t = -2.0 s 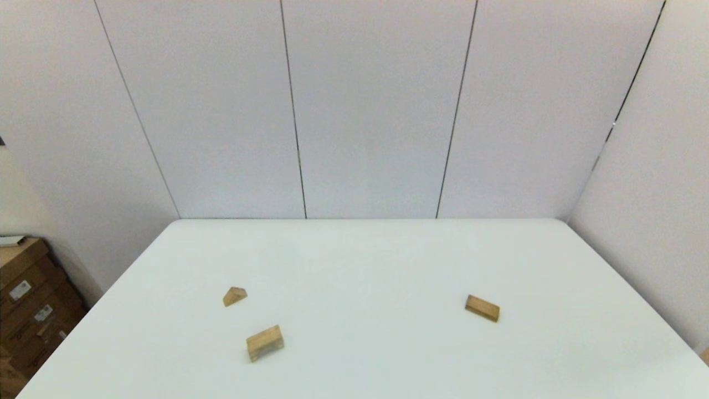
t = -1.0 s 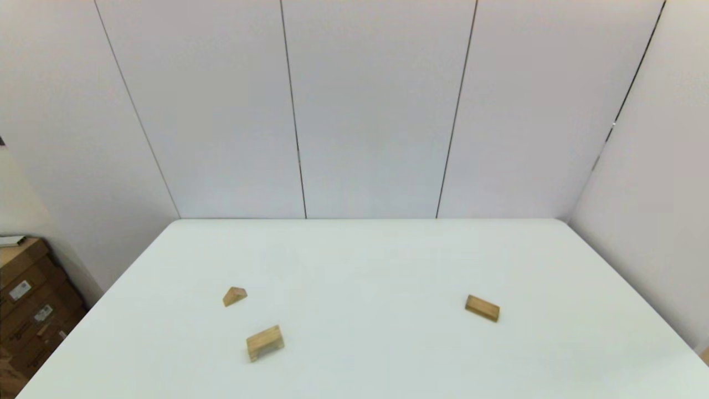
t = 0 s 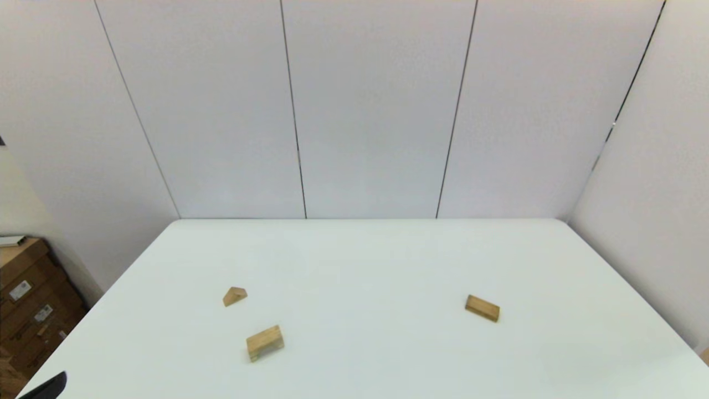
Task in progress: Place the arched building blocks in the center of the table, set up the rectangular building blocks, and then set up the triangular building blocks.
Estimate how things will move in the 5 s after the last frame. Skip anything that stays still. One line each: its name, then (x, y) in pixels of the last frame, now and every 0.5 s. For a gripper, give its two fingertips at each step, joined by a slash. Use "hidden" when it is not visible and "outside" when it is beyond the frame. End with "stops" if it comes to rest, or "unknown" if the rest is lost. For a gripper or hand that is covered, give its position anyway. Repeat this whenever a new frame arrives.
arched wooden block: (265, 342) (265, 342) (265, 342) (265, 342) (265, 342) (265, 342) (265, 342) (265, 342) (269, 339) (280, 331) (291, 324)
robot's left gripper: outside/(66, 372) (95, 276)/(156, 287) (173, 290)/(216, 315) (206, 313)/(231, 355) (244, 319)/(264, 363) (260, 320)/(277, 364) (252, 322)/(269, 366) (254, 323)/(271, 366) (262, 332)/(269, 350) (266, 332)/(270, 343) (288, 318)/(291, 329)

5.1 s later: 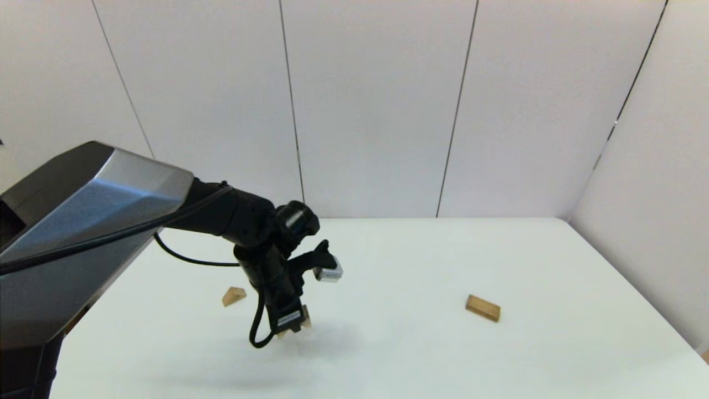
arched wooden block: (292, 323) (317, 312) (353, 318) (361, 322) (367, 325) stops
robot's left gripper: (292, 317)/(295, 328) (319, 307)/(320, 318) (356, 313)/(357, 325) (362, 318)/(363, 330) (368, 319)/(369, 332) (370, 324)/(370, 336) (369, 325)/(370, 337) (369, 321)/(370, 341) (368, 307)/(370, 345) (345, 262)/(357, 302) (260, 195)/(292, 229)

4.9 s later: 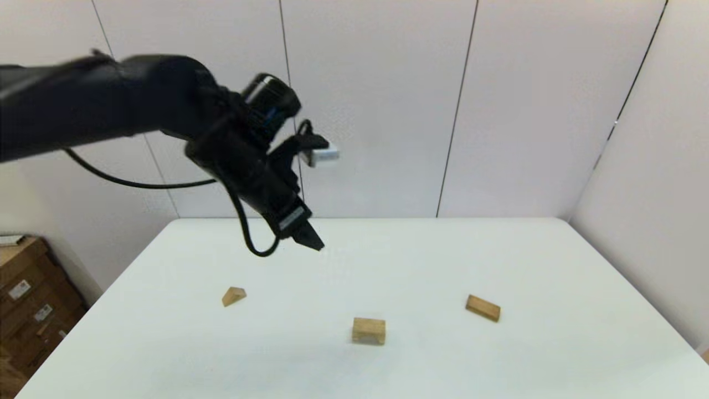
robot's left gripper: (293, 213)/(320, 249) (130, 183)/(177, 219) outside/(14, 341) outside outside outside outside outside stops

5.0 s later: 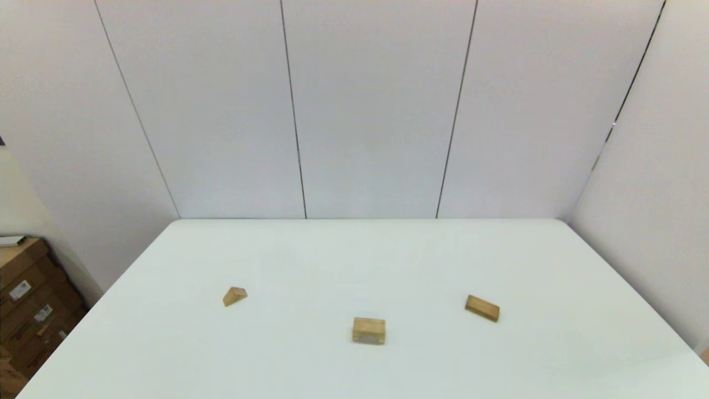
robot's right gripper: outside outside outside (697, 386)/outside (601, 296)/(657, 290) (548, 270)/(597, 270) (518, 278)/(562, 277) (498, 311)/(534, 297) (488, 326)/(515, 301) (475, 321)/(498, 293) (476, 325)/(491, 292)

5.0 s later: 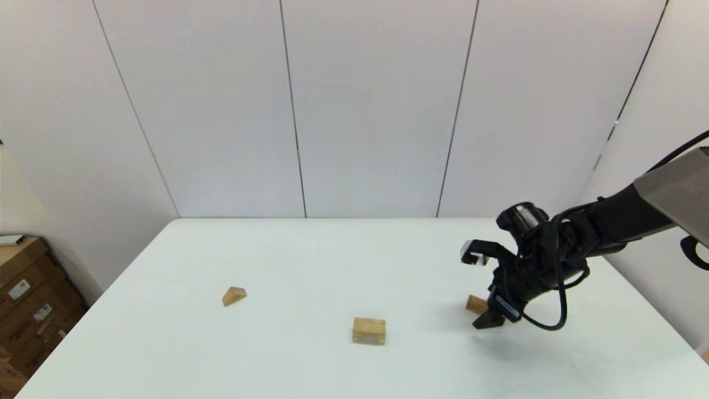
flat rectangular wooden block: (483, 308) (483, 308) (483, 308) (483, 308) (483, 308) (483, 309) (484, 310) (483, 304) (451, 313) (411, 327) (392, 335)
robot's right gripper: (476, 325)/(491, 292) (479, 328)/(491, 294) (477, 325)/(488, 291) (477, 329)/(486, 294) (477, 329)/(486, 294) (479, 322)/(483, 305) (481, 318)/(483, 310) (485, 309)/(486, 300) (453, 321)/(452, 310) (412, 336)/(410, 323) (387, 341)/(385, 329)

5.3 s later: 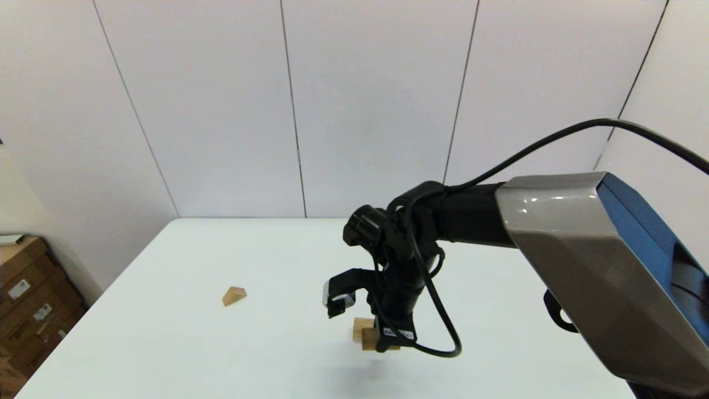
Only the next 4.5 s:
flat rectangular wooden block: (381, 339) (370, 336) (370, 332) (370, 328) stops
robot's right gripper: (381, 347)/(380, 335) (369, 343)/(370, 331) (366, 339)/(367, 328) (370, 333)/(371, 322) stops

